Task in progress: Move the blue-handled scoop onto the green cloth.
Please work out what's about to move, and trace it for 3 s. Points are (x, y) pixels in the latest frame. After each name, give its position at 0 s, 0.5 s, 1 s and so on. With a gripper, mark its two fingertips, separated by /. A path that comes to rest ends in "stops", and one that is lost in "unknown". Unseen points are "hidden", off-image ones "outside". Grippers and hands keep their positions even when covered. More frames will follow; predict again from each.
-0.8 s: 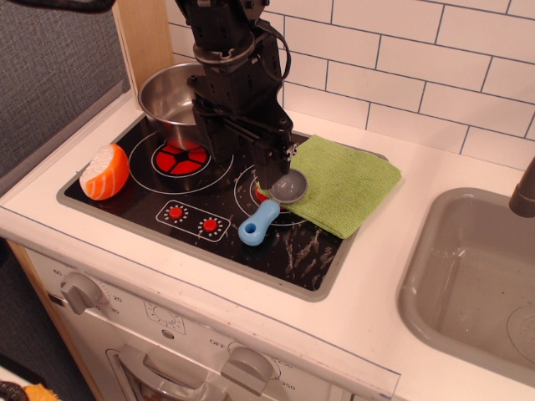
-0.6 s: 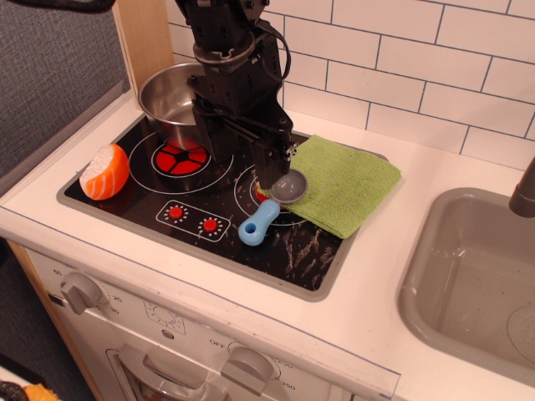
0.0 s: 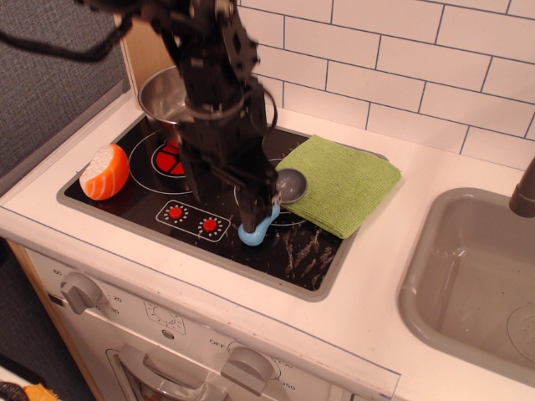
blue-handled gray scoop: (273, 207) (272, 203) (277, 185) (292, 175) (314, 172) (332, 169) (332, 169)
black robot gripper: (201, 201)/(250, 231) (214, 228)/(256, 255) (229, 214)/(262, 233) (250, 199)/(284, 217) (275, 185)/(318, 205) (288, 171)/(338, 193) (253, 157)/(305, 180)

